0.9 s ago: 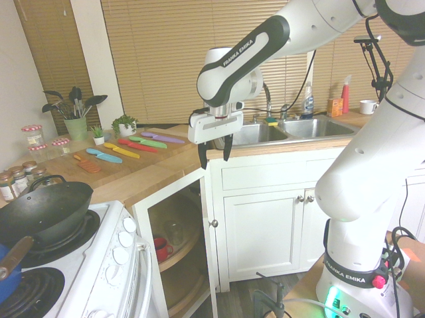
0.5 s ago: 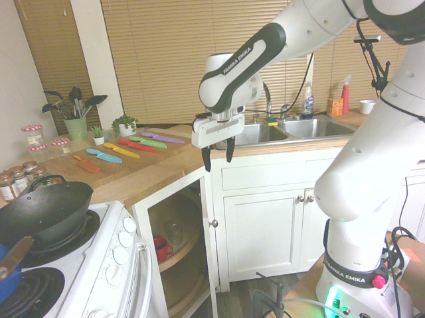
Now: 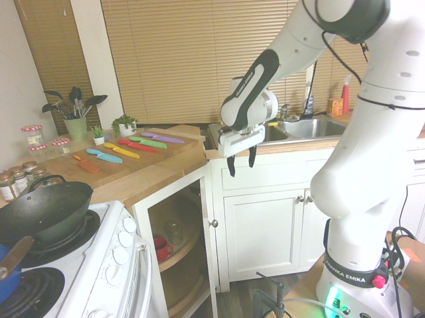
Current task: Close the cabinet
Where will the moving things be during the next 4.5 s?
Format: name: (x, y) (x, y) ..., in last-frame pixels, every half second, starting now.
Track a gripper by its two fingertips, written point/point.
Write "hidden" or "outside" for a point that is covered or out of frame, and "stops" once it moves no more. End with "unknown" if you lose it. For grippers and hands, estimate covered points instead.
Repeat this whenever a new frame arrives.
white cabinet door: (210, 249) (210, 249) (210, 249) (210, 249) (210, 249) (210, 249) (210, 249) (210, 249) (209, 250) (199, 256)
robot gripper: (233, 177)/(251, 168) (232, 194)/(247, 183) (223, 196)/(236, 184) (218, 205)/(230, 192) (218, 205)/(229, 193) (219, 202)/(227, 194) (221, 202)/(225, 198) (220, 204)/(222, 202) (213, 208)/(215, 206) (199, 205)/(201, 202)

